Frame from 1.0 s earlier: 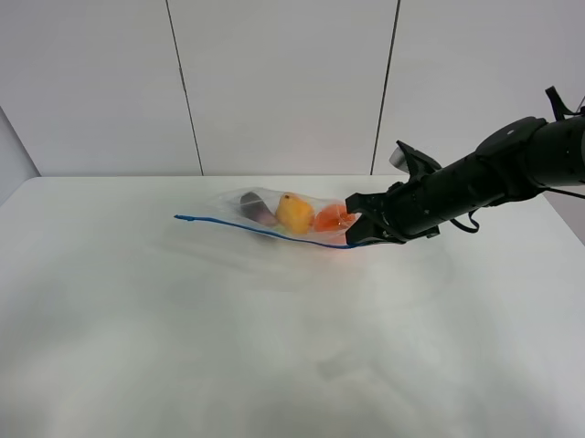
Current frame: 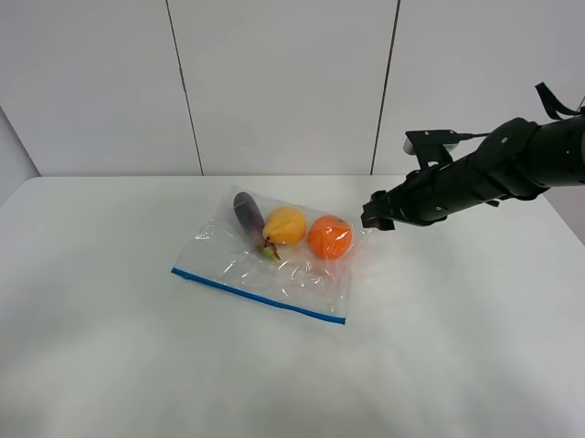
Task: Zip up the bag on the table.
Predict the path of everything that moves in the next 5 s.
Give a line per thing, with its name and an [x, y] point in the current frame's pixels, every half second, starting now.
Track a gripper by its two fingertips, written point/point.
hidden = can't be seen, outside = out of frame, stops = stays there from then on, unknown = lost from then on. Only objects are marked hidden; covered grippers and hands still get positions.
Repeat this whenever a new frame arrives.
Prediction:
black robot gripper: [364, 224]/[382, 228] [393, 228]/[412, 231] [421, 236]/[441, 232] [457, 198]/[478, 196] [508, 154]/[524, 154] outside outside outside outside outside outside

